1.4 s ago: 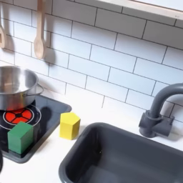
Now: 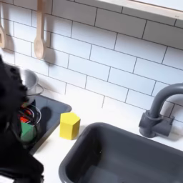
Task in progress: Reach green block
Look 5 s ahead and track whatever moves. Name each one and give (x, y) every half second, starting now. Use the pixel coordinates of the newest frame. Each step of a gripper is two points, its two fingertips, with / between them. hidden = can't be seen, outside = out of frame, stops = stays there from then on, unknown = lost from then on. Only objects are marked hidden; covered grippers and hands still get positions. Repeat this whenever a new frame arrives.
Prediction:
gripper: outside outside/(30, 161) outside/(32, 148) outside/(27, 135) outside/(25, 125) outside/(27, 121) outside/(25, 120) (0, 114)/(27, 120) (4, 115)/(30, 121) (9, 117)/(35, 123) (9, 121)/(35, 127)

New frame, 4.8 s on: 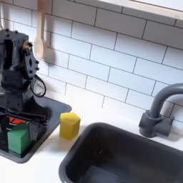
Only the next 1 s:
gripper: (9, 119)/(35, 125) (10, 123)/(35, 129) (9, 128)/(34, 134)

